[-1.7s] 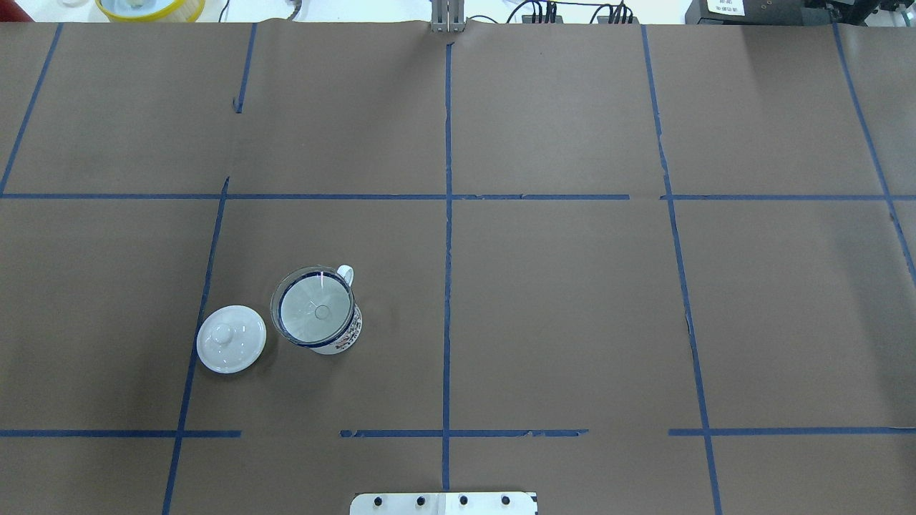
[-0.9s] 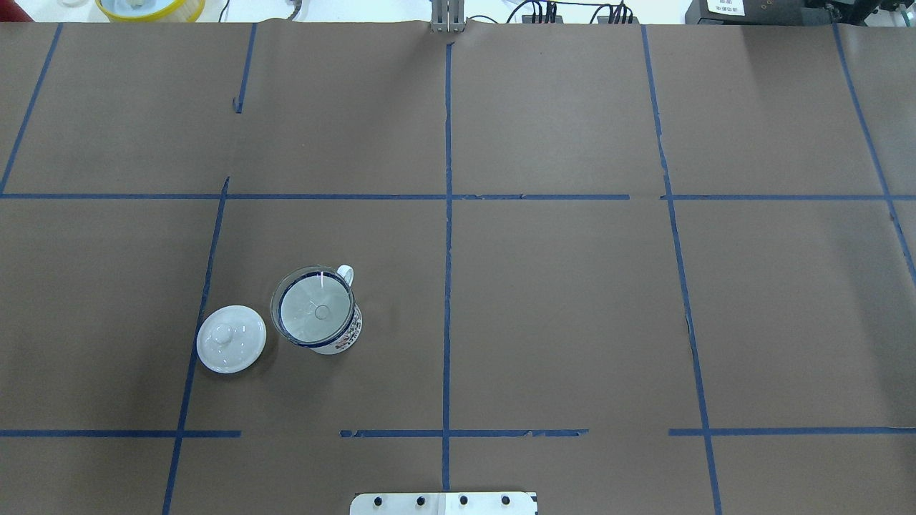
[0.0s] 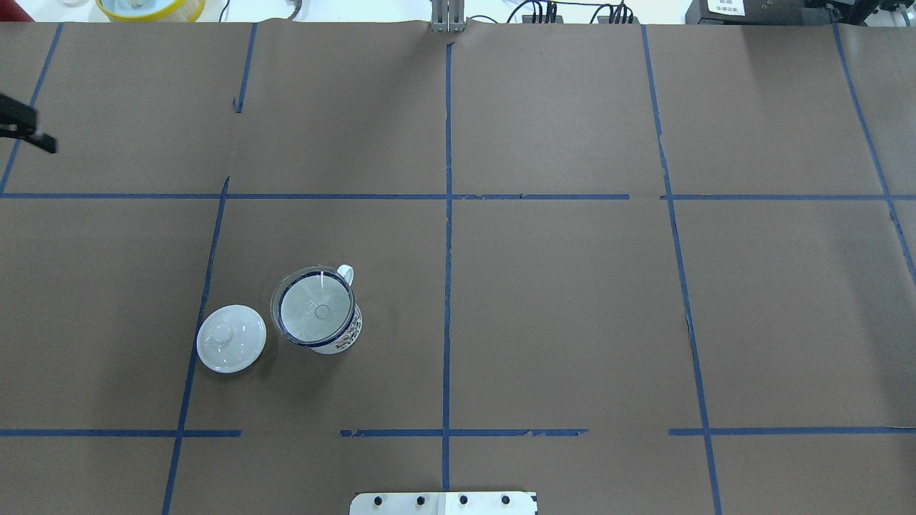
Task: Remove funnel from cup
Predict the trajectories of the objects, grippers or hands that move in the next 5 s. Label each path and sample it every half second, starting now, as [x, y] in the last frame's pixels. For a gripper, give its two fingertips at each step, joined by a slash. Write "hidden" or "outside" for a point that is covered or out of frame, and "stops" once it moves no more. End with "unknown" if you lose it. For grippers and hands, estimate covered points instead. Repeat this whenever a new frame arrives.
clear glass funnel: [313, 306] [313, 306] [313, 306] [313, 306] [313, 306] [312, 307] [307, 308] [300, 283] [336, 168] [335, 115] [310, 115]
robot's left gripper: [32, 170]/[89, 148] [231, 220]/[286, 187] [312, 273]/[367, 243] [322, 292]/[372, 265] [333, 293]/[364, 277] [346, 288]/[348, 287] [339, 289]/[341, 288] [331, 224]/[333, 223] [361, 123]/[363, 121] [355, 77]/[356, 75] [308, 81]/[309, 80]

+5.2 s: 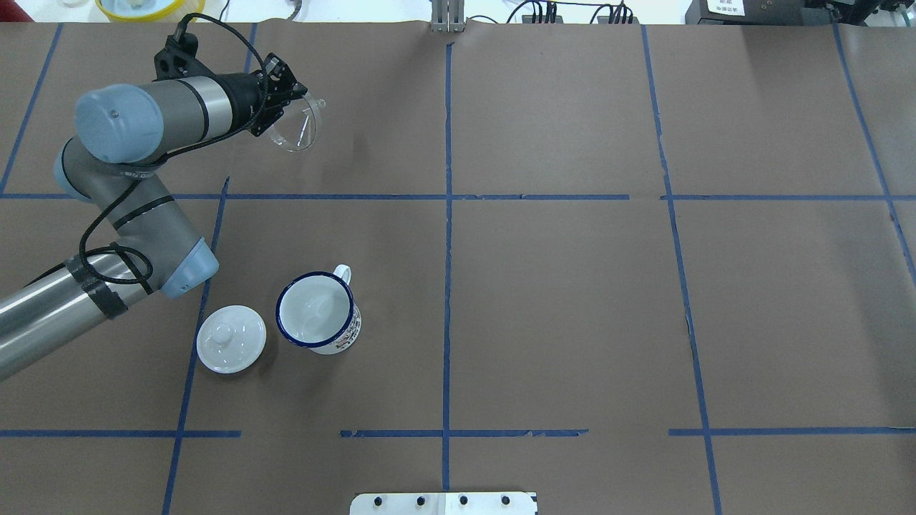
clear glass funnel: [295, 124] [304, 148] stops
robot's left gripper: [302, 92]/[303, 91] [311, 121]/[312, 119] [311, 128]/[313, 123] [297, 143]/[318, 105] [242, 164]/[274, 125] [139, 224]/[181, 189] [139, 267]/[192, 235] [176, 290]/[230, 261] [203, 300]/[256, 273] [204, 329]/[255, 301] [188, 359]/[239, 332]

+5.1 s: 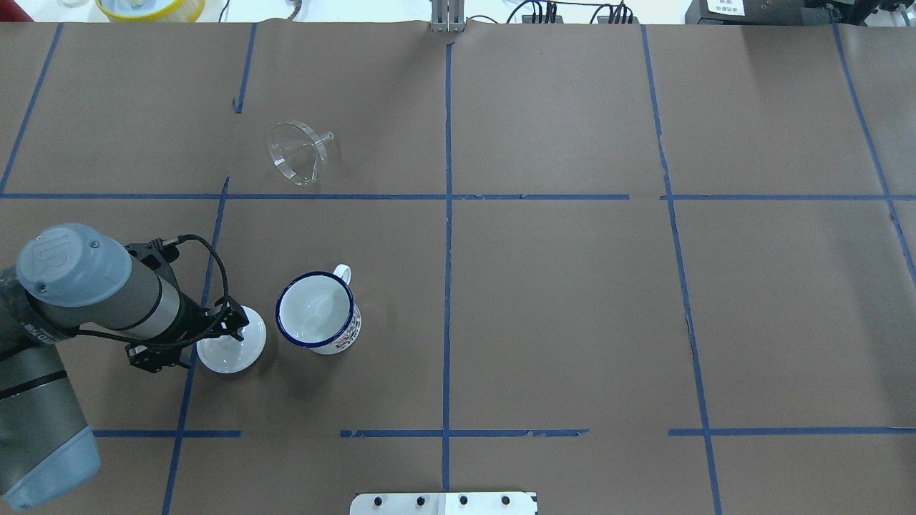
white round lid: [230, 339] [230, 339] [230, 339] [230, 338] [227, 325] [234, 297] [269, 282] [302, 288] [308, 297] [311, 305] [312, 309]
robot's left gripper: [189, 361]/[239, 336] [199, 359]/[244, 336] [205, 350]/[244, 330] [214, 342]/[237, 330] [215, 334]/[235, 323] [209, 299]/[231, 285] [259, 281]/[281, 267] [288, 288]/[308, 275] [293, 299]/[314, 285] [296, 304]/[317, 291] [297, 307]/[318, 294]

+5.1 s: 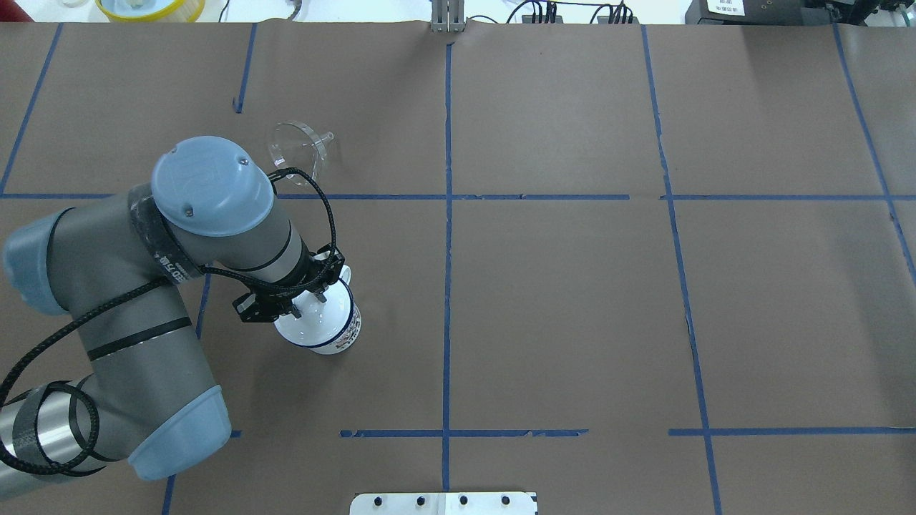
robot's left gripper: [298, 310]/[319, 297] [291, 318]/[327, 297] [274, 313]/[331, 280] [207, 225]/[272, 201] [7, 138]/[82, 132] outside outside outside outside outside outside

